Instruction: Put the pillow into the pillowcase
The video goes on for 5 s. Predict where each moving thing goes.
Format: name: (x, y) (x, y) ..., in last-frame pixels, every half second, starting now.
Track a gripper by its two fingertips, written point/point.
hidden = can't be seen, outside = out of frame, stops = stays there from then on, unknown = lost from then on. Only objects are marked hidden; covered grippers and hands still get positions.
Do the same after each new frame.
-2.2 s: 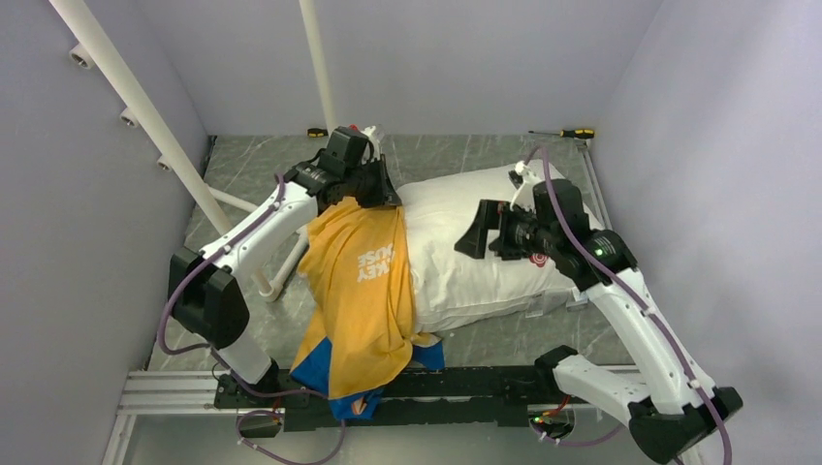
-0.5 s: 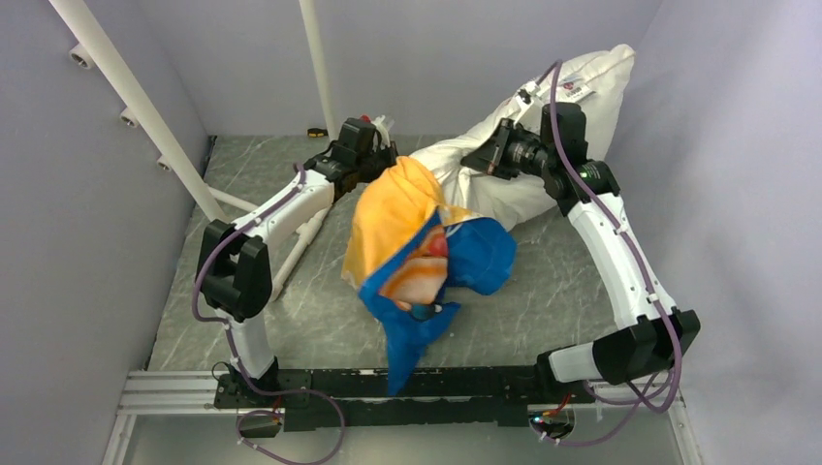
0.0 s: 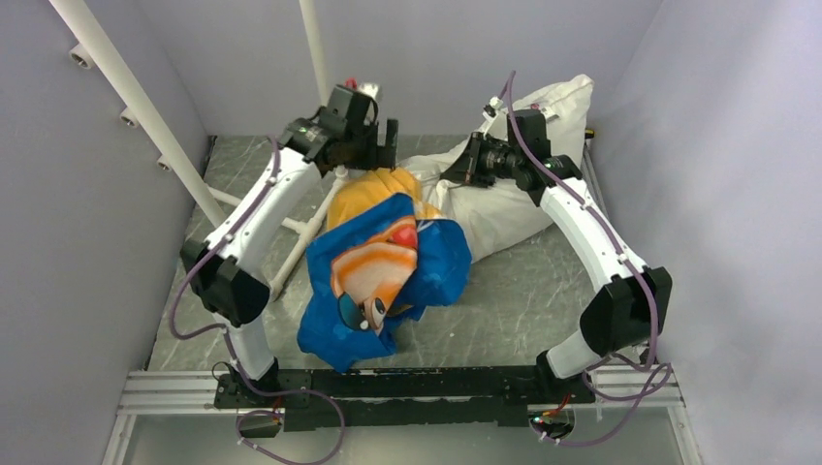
white pillow: (493, 177) (472, 176) (462, 173) (459, 169) (458, 166) (457, 164) (457, 164) (470, 166) (485, 167) (496, 178) (499, 178)
yellow and blue pillowcase: (381, 263) (360, 244) (349, 227) (345, 221) (344, 218) (343, 217) (347, 215) (394, 219) (418, 215) (437, 235) (435, 241)
robot's left gripper: (356, 162)/(394, 166) (377, 150)/(417, 162) (390, 211)/(429, 223) (352, 179)/(392, 177) (347, 197)/(386, 196) (344, 205)/(383, 204) (337, 208)/(376, 207) (322, 236)/(361, 233) (308, 254)/(338, 249) (331, 226)/(362, 225) (352, 227)/(381, 226)
robot's right gripper: (442, 177)/(443, 178) (424, 152)/(425, 152) (417, 125)/(438, 133) (409, 201)/(431, 197) (377, 215)/(379, 215) (374, 215)/(381, 214) (378, 215)/(378, 215) (470, 143)/(471, 143) (509, 137)/(509, 137) (524, 134)/(541, 140) (545, 148)/(583, 164)

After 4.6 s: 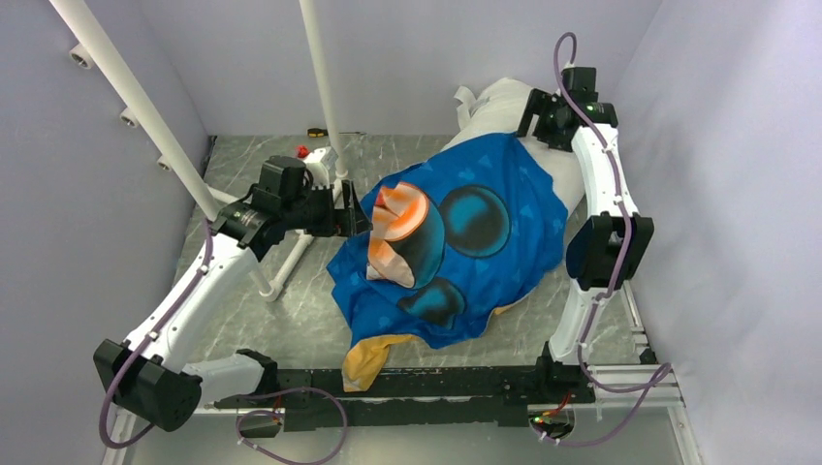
white pillow: (500, 182) (499, 177) (499, 171) (497, 166) (492, 162) (487, 163) (476, 148) (463, 135) (456, 131) stops
yellow and blue pillowcase: (444, 244) (431, 240) (418, 236) (404, 232) (391, 225) (390, 225) (386, 231) (377, 229) (366, 223) (358, 224) (354, 224)
robot's left gripper: (340, 225)/(371, 225) (356, 227)/(385, 226) (362, 223)/(391, 224) (406, 218)/(439, 235) (417, 200)/(432, 213) (414, 189)/(416, 190) (399, 153)/(400, 153) (377, 152)/(381, 150) (344, 130)/(380, 131) (361, 105)/(402, 129) (351, 100)/(387, 124)
robot's right gripper: (520, 135)/(551, 146) (556, 179)/(588, 201) (507, 214)/(514, 225) (469, 170)/(469, 171) (455, 150)/(456, 151) (476, 110)/(503, 125) (477, 142)/(502, 145) (429, 174)/(446, 177) (405, 160)/(413, 162) (405, 156)/(407, 157) (404, 155)/(405, 156)

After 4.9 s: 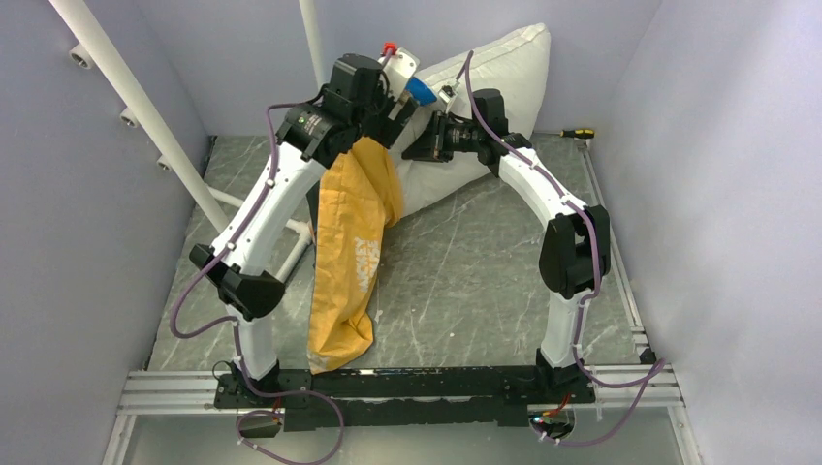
white pillow: (453, 130) (453, 130) (453, 130) (453, 130) (451, 130) (451, 130) (448, 129) (440, 128) (438, 137) (437, 139) (439, 153)
yellow and blue pillowcase: (355, 225) (353, 220) (353, 210) (351, 211) (349, 211) (349, 211) (346, 210) (341, 208) (339, 215) (338, 222) (342, 231)
robot's left gripper: (355, 98)/(392, 124) (369, 110)/(369, 110) (379, 94)/(379, 94) (356, 104)/(356, 104) (354, 105)/(354, 105) (349, 105)/(349, 105) (349, 109)/(349, 109) (324, 96)/(361, 106) (353, 118)/(384, 124) (376, 172)/(384, 171) (399, 166)/(399, 166)
robot's right gripper: (404, 155)/(405, 156) (403, 156)/(405, 156) (404, 155)/(412, 157) (407, 153)/(421, 152) (386, 163)/(395, 165) (392, 156)/(411, 159) (405, 169)/(424, 178) (399, 156)/(400, 157) (408, 155)/(409, 156) stops

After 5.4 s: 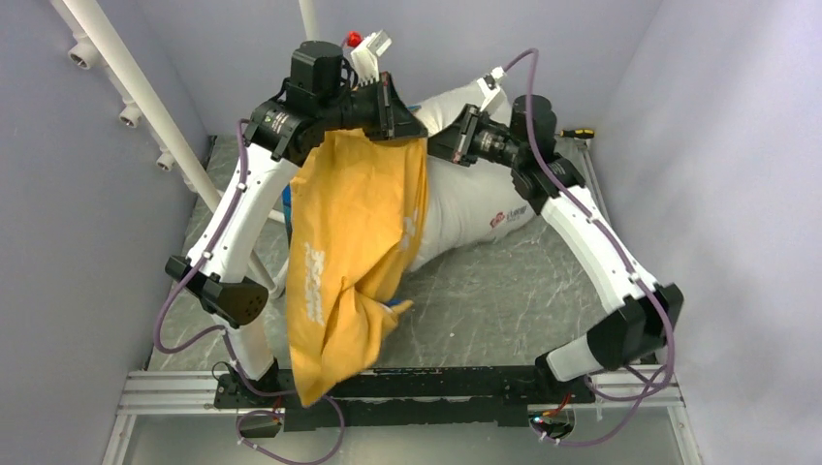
white pillow: (443, 186) (439, 233) (439, 232) (447, 226) (457, 219) (460, 213) stops
yellow and blue pillowcase: (352, 249) (340, 293) (335, 273) (337, 259) (341, 246) stops
robot's left gripper: (428, 132)/(428, 132) (437, 155)/(437, 155) (427, 172)/(427, 172) (476, 152)/(476, 152) (431, 168)/(431, 168) (415, 180)/(432, 178) (366, 203)/(403, 217) (366, 249)/(384, 255) (374, 243)/(374, 243) (380, 241)/(380, 241) (397, 240)/(397, 240)
robot's right gripper: (418, 145)/(418, 146) (394, 187)/(394, 187) (370, 197)/(370, 197) (441, 172)/(442, 172) (412, 178)/(413, 179) (397, 173)/(397, 173) (397, 172)/(397, 172) (397, 172)/(397, 173) (402, 171)/(416, 178) (416, 207)/(443, 204) (387, 225)/(387, 225)

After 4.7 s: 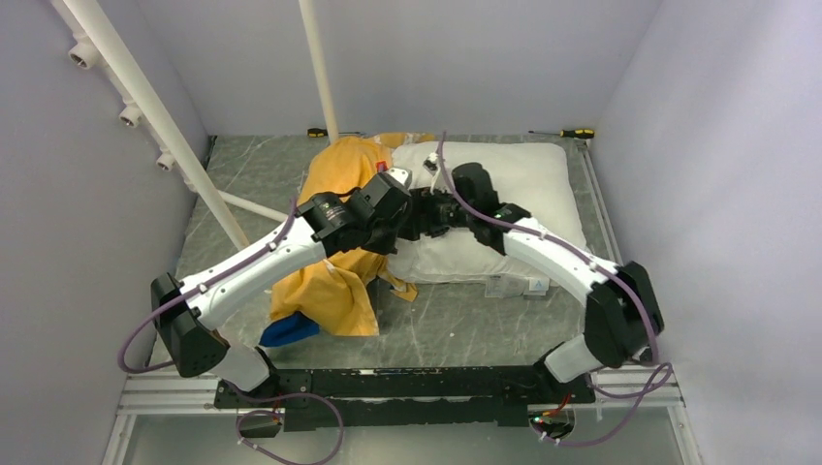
white pillow: (465, 213) (468, 211) (484, 209) (478, 204) (473, 204) (470, 195) (465, 182) (467, 183) (466, 189) (465, 195) (465, 198)
yellow and blue pillowcase: (337, 241) (340, 249) (360, 274) (355, 275) (352, 277) (354, 274) (359, 246) (373, 224) (364, 245) (356, 266) (350, 275)
robot's left gripper: (390, 244)/(390, 244) (405, 235)/(405, 235) (447, 220)/(447, 220) (390, 204)/(390, 204) (397, 209)/(397, 209) (409, 207)/(409, 207) (449, 179)/(449, 179) (466, 181)/(467, 181) (426, 190)/(461, 202) (389, 189)/(429, 214) (412, 245)/(412, 245)
robot's right gripper: (392, 231)/(410, 227) (380, 225)/(380, 225) (379, 227)/(379, 226) (436, 203)/(466, 206) (470, 257)/(495, 274) (449, 229)/(450, 230) (433, 220)/(433, 220) (441, 214)/(442, 215) (444, 226)/(444, 226) (436, 224)/(436, 224) (433, 221)/(434, 222)

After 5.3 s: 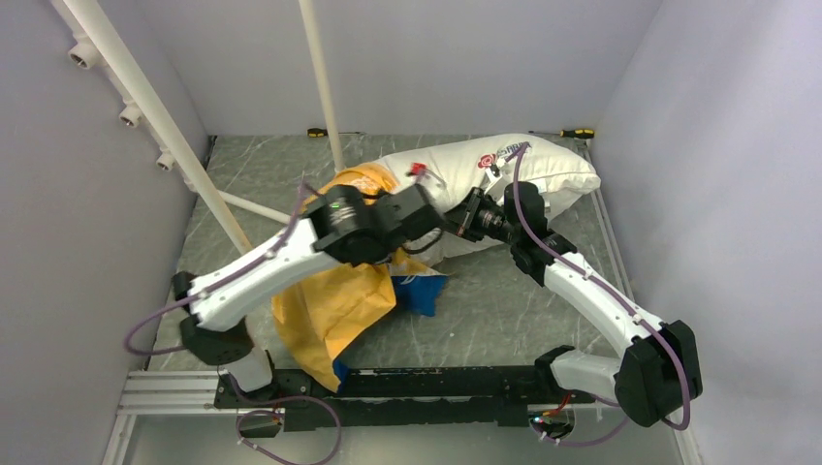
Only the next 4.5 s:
yellow and blue pillowcase: (348, 274) (339, 262) (336, 273) (339, 270) (339, 270) (341, 272) (344, 269) (345, 282) (349, 277) (355, 245)
robot's left gripper: (378, 234)/(378, 234) (240, 224)/(258, 224) (296, 195)/(337, 223) (396, 242)/(404, 284) (418, 249)/(421, 288) (417, 265)/(417, 265) (434, 237)/(434, 237) (429, 223)/(429, 223) (428, 207)/(428, 207) (439, 163)/(439, 163)
robot's right gripper: (433, 221)/(433, 221) (433, 221)/(434, 221) (432, 219)/(432, 220) (431, 217)/(432, 218) (433, 217)/(433, 218) (433, 220)/(433, 220) (429, 216)/(429, 216) (408, 231)/(408, 231) (411, 235)/(412, 235) (422, 194)/(423, 194)

